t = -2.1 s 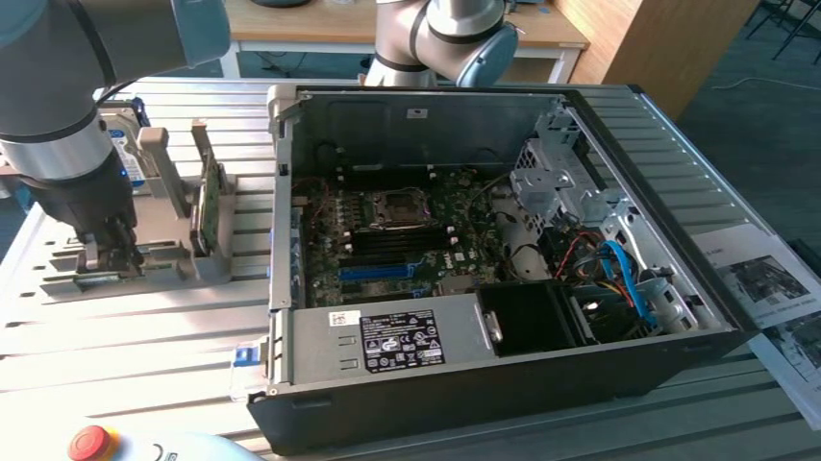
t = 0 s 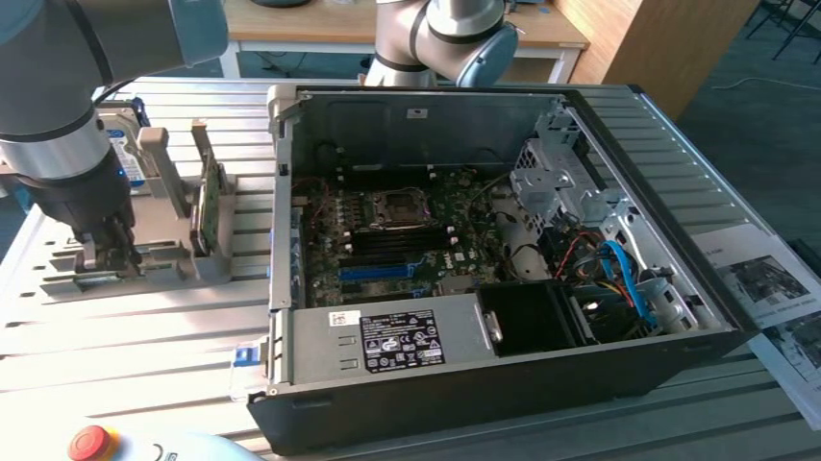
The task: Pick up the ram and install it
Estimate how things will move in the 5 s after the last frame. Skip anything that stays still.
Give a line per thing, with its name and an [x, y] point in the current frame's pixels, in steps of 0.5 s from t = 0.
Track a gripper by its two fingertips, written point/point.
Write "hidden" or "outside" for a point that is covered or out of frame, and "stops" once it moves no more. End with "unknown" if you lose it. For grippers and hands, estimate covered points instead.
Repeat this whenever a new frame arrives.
gripper: [133, 264]/[131, 274] [132, 268]/[132, 270] [132, 268]/[132, 270] [132, 268]/[132, 270] [132, 268]/[132, 270] [132, 268]/[132, 269] [131, 266]/[130, 267] [129, 264]/[129, 265] [128, 261]/[127, 262] stops

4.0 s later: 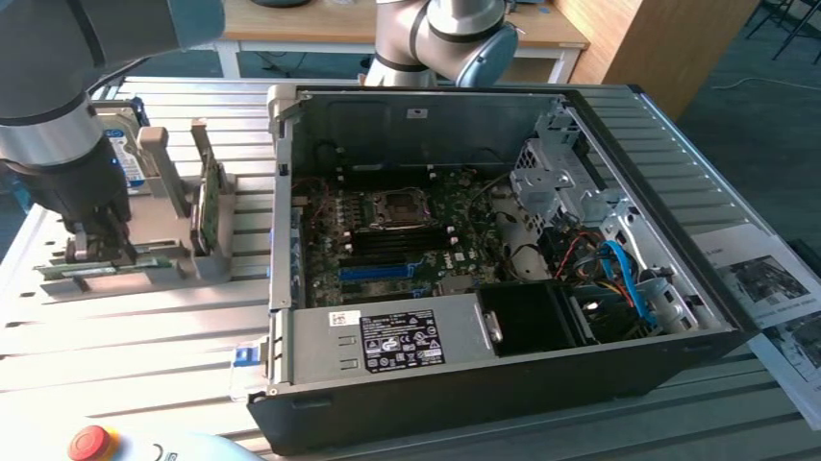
green RAM stick: [104, 268] [102, 265] [101, 262] [100, 260] [98, 257] [96, 253] [92, 249] [88, 242] [85, 238] [81, 234] [77, 229]
gripper: [128, 261]/[127, 262] [126, 258]/[125, 259] [124, 256]/[124, 257] [122, 253]/[122, 254] [121, 251]/[121, 252] [118, 247]/[118, 248] [116, 243]/[115, 244] [111, 235]/[110, 237] [110, 233]/[109, 235] [107, 229]/[106, 230] [103, 224]/[103, 226]

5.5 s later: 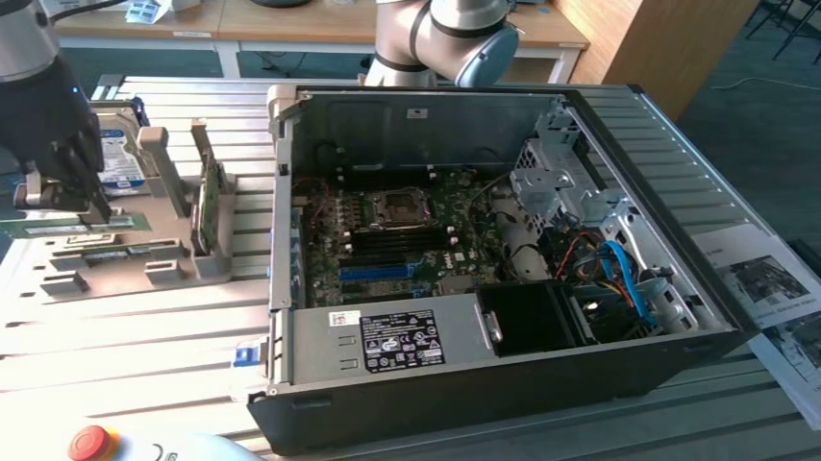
green RAM stick: [73, 225] [70, 221] [67, 216] [63, 211] [60, 205] [56, 200] [52, 194] [49, 189] [45, 184] [42, 180] [38, 174]
gripper: [101, 220]/[100, 221] [97, 215]/[97, 216] [94, 211]/[94, 212] [91, 206]/[91, 207] [88, 200]/[87, 202] [84, 195]/[83, 196] [80, 189]/[80, 191] [76, 184]/[76, 185] [73, 178]/[72, 180] [70, 174]/[69, 175] [66, 169]/[65, 170]

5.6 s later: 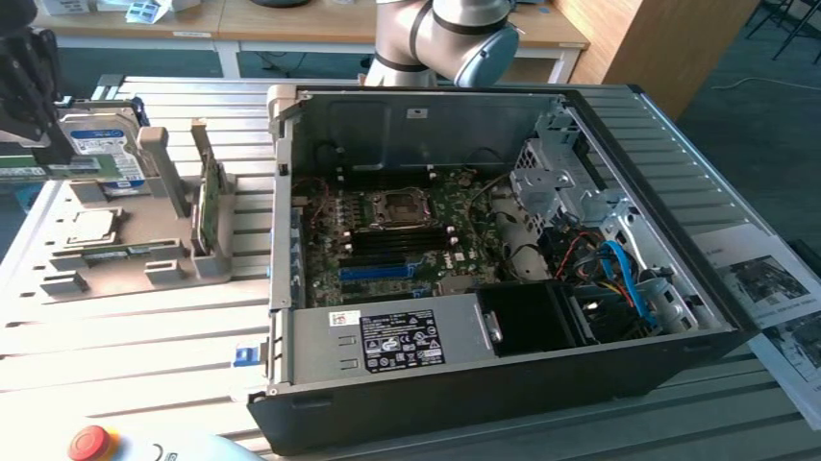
green RAM stick: [33, 168] [29, 162] [26, 157] [22, 152] [18, 146] [15, 141] [12, 138] stops
gripper: [61, 162]/[60, 163] [57, 156]/[56, 158] [52, 150]/[51, 152] [48, 144]/[47, 146] [43, 139]/[43, 140] [39, 134]/[39, 135] [37, 131]/[36, 132] stops

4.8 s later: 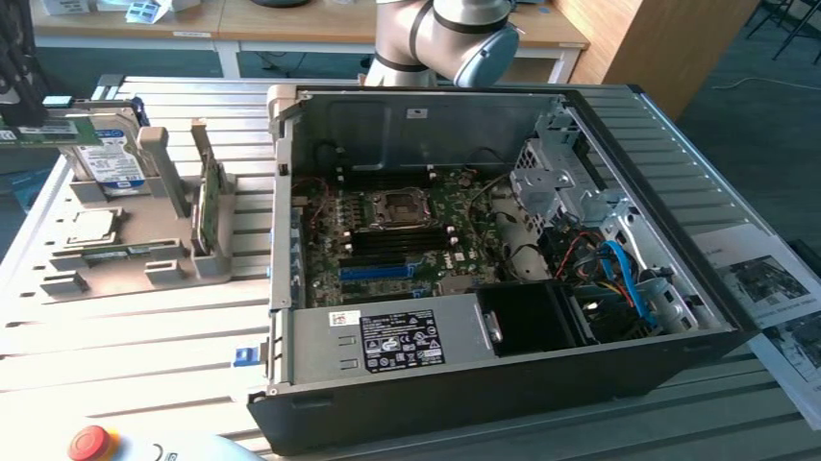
green RAM stick: [9, 132] [11, 132] [14, 132] [19, 132] [28, 132] [38, 132] [49, 132] [61, 133] [73, 133] [87, 134] [101, 134]
gripper: [33, 125]/[32, 127] [36, 125]/[35, 127] [41, 125]/[40, 127] [46, 125]/[45, 127] [55, 125]/[54, 127] [65, 125]/[64, 127] [76, 125]/[76, 127] [89, 126]/[88, 127] [103, 126]/[102, 128] [116, 127]/[116, 128] [131, 128]/[130, 129]

